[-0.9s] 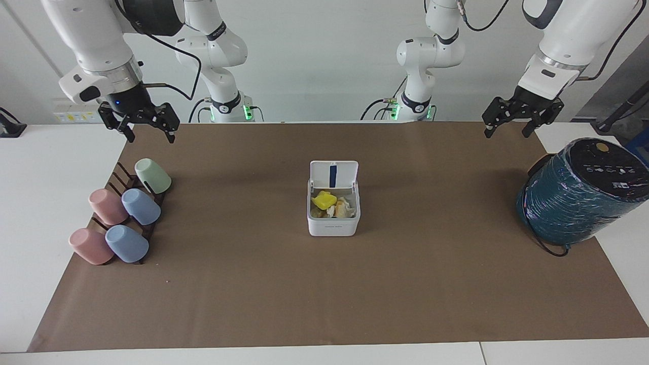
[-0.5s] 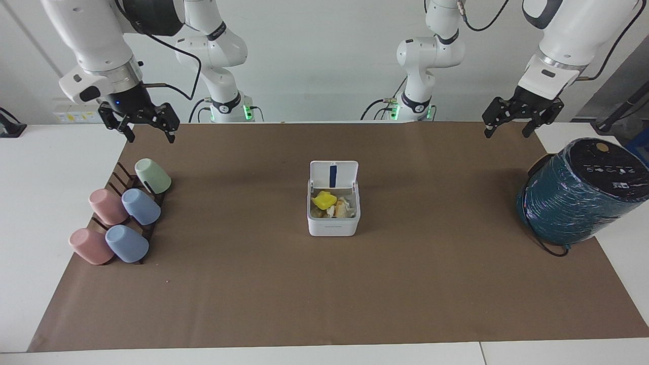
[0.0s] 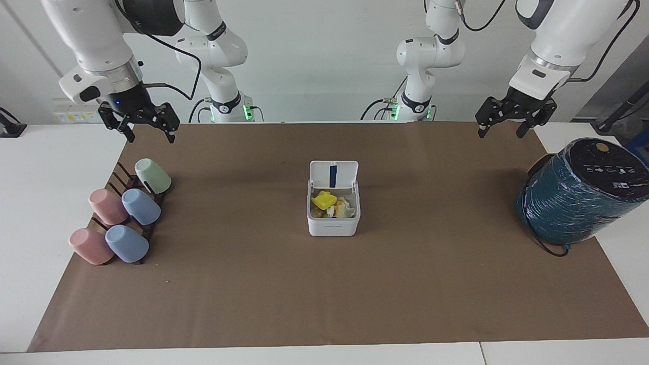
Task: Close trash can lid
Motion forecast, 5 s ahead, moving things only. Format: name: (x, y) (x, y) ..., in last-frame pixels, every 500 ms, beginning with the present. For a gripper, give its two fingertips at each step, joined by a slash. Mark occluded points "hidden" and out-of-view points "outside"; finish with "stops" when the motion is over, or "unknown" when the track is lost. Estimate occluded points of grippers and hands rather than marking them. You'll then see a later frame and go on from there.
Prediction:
white trash can lid: (334, 174) (334, 174) (334, 174) (334, 175) (334, 182) (334, 193) stops
right gripper: (481, 138)/(519, 138) (415, 144)/(448, 145) (364, 148)/(372, 149) (339, 158)/(342, 158) (335, 176)/(338, 176) (335, 198)/(338, 199) (334, 208)/(337, 209) (340, 202)/(343, 203) (377, 185)/(385, 185) (435, 167)/(462, 169) (463, 147)/(500, 148)

